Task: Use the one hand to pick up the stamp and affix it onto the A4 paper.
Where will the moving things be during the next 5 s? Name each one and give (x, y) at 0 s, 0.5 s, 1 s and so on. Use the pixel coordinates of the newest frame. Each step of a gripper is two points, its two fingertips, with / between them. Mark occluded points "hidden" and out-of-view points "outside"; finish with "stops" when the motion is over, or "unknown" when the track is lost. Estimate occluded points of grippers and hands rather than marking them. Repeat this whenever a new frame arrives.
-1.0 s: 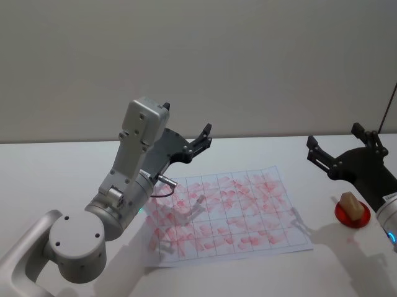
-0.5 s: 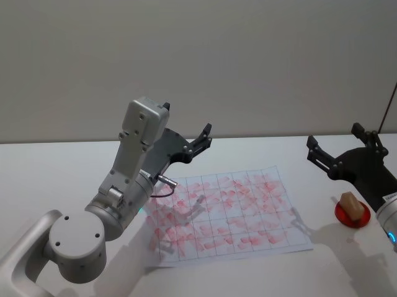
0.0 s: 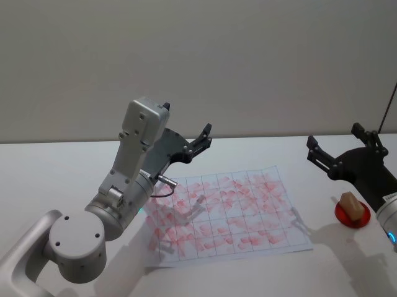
wooden block stamp: (352, 207) (352, 207) (352, 207) (352, 207) (352, 207) (352, 207) (352, 207) (351, 207) (345, 193) (319, 170) (280, 166)
robot's right gripper: (310, 142)/(351, 129) (330, 155)/(372, 144) (352, 186)/(394, 179) (351, 210)/(390, 205) (343, 214)/(380, 207) (332, 210)/(367, 200) (333, 206)/(356, 198) (340, 204)/(348, 201) (336, 190)/(344, 187) (309, 163)/(316, 159) (267, 163)/(273, 158)

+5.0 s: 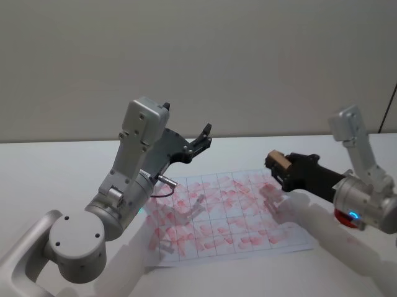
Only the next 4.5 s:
wooden block stamp: (280, 166) (256, 192) (252, 200) (265, 190) (294, 177) (329, 181) (363, 186) (356, 195) (351, 203) (349, 204)
robot's right gripper: (267, 163)/(273, 158) (246, 190)/(251, 185) (243, 203)/(249, 198) (253, 192)/(258, 187) (286, 166)/(292, 161) (338, 171)/(346, 168) (351, 181)/(359, 178) (345, 192)/(353, 189) (341, 198)/(349, 194) (331, 203)/(354, 192)

